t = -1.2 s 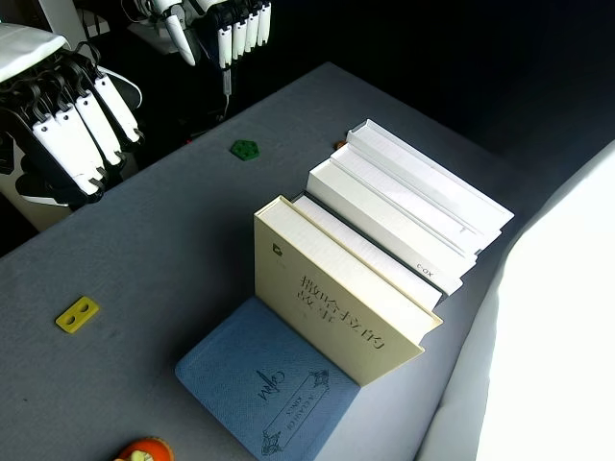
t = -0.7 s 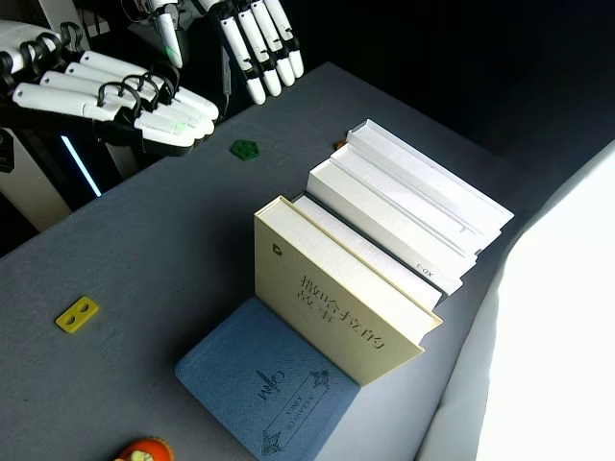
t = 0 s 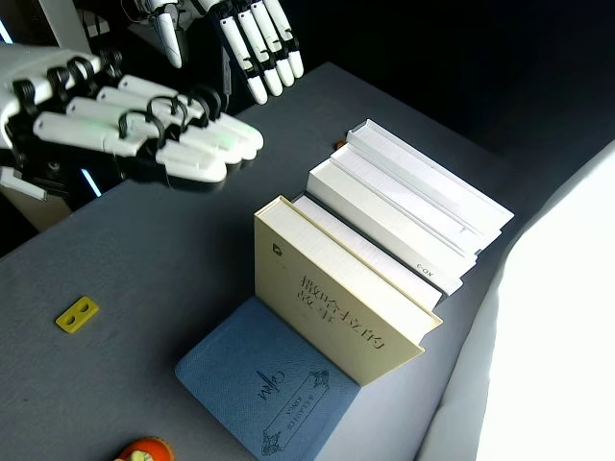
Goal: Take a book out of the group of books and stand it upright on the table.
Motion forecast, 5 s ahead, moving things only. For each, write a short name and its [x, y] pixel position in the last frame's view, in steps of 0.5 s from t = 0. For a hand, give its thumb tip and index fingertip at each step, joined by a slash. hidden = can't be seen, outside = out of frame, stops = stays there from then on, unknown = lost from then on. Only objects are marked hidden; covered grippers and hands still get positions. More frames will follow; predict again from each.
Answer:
black hardcover book: [343, 283] [343, 283] [342, 283] [339, 280] [336, 277] [327, 269] [303, 244] [277, 227] [271, 230] [269, 239] [267, 247]
left robot hand: [60, 192]/[260, 142] [103, 201]/[293, 163] [137, 209]/[318, 179] [136, 209]/[314, 176] [135, 210]/[310, 173] [126, 206]/[296, 159] [88, 188]/[258, 133] [62, 192]/[234, 157] [45, 193]/[221, 163] [31, 193]/[209, 163] [17, 192]/[198, 162]

